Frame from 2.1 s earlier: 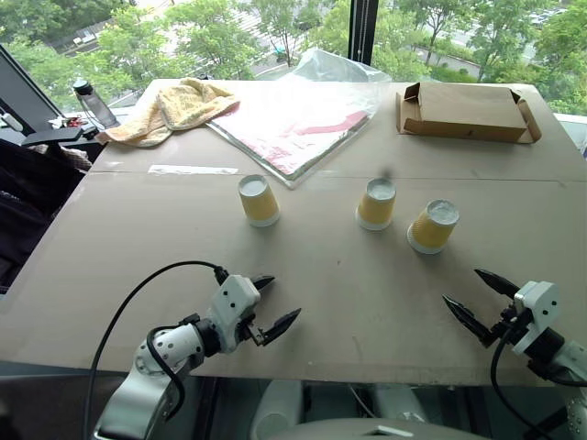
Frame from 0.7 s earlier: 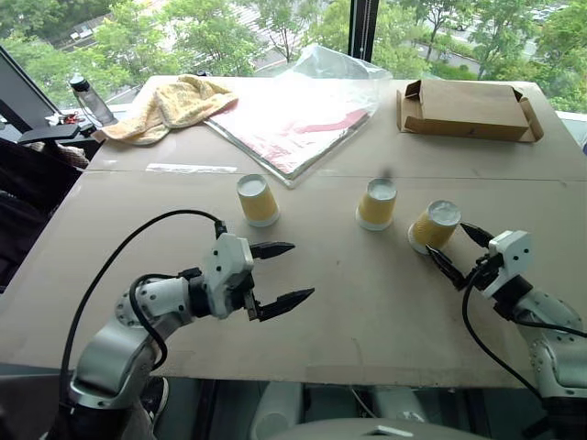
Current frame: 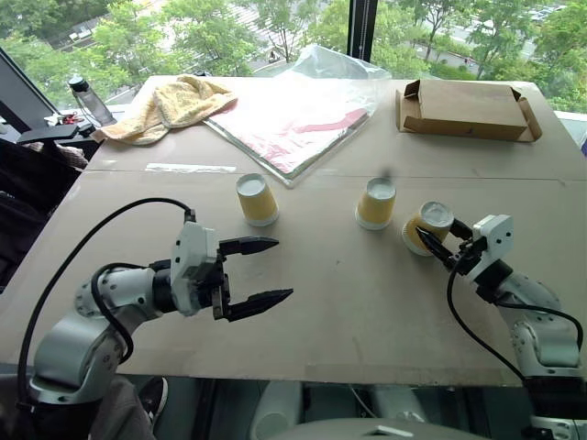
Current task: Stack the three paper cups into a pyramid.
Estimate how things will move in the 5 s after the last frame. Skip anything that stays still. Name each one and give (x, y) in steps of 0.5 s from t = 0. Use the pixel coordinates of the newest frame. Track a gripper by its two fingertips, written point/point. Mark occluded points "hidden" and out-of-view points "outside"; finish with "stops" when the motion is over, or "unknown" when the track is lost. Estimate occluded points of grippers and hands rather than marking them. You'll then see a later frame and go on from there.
yellow paper cup: (427, 229) (387, 258) (366, 260) stops
yellow paper cup: (376, 204) (376, 204) (376, 204) (376, 204) (372, 200) (371, 201) (409, 201) (433, 275) (418, 268) (410, 264) (407, 263)
left gripper: (280, 241)/(294, 290) (262, 242)/(277, 289) (256, 244)/(271, 291) (255, 240)/(270, 288) (243, 220)/(261, 268) (242, 221)/(260, 267) (254, 225)/(271, 273) (283, 236)/(291, 291) (282, 238)/(288, 292) (279, 237)/(285, 291) (272, 234)/(280, 287)
right gripper: (445, 216)/(415, 226) (403, 241)/(376, 259) (385, 241)/(362, 278) (405, 193)/(382, 227) (387, 178)/(360, 205) (382, 175)/(356, 196) (424, 178)/(394, 197) (448, 248)/(420, 275) (434, 241)/(406, 267) (424, 238)/(398, 265) (421, 229)/(404, 265)

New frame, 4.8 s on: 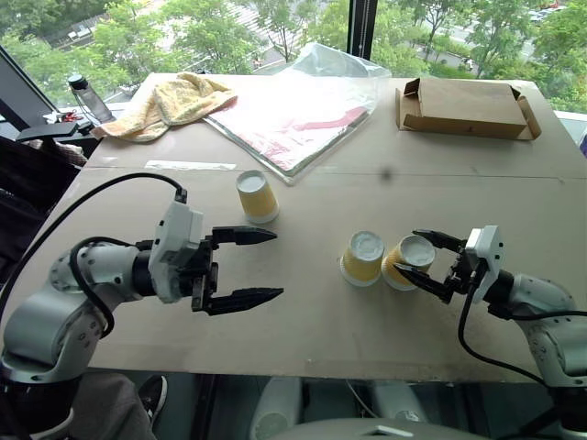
yellow paper cup: (256, 197) (256, 197) (258, 193) (259, 189) (262, 186) (263, 186) (298, 178) (371, 195) (408, 221) (416, 228) (416, 229)
left gripper: (278, 236)/(284, 290) (263, 231)/(274, 282) (246, 209)/(269, 241) (228, 188)/(264, 200) (238, 177)/(275, 182) (243, 172)/(278, 173) (285, 152)/(313, 166) (374, 158)/(390, 192) (419, 184)/(428, 224) (429, 193)/(434, 244) (390, 211)/(399, 257)
right gripper: (412, 231)/(393, 264) (435, 226)/(420, 268) (429, 214)/(414, 258) (424, 201)/(408, 248) (424, 199)/(407, 246) (423, 201)/(406, 247) (431, 197)/(414, 244) (484, 216)/(466, 264) (520, 232)/(495, 281) (525, 232)/(497, 282) (518, 238)/(492, 284)

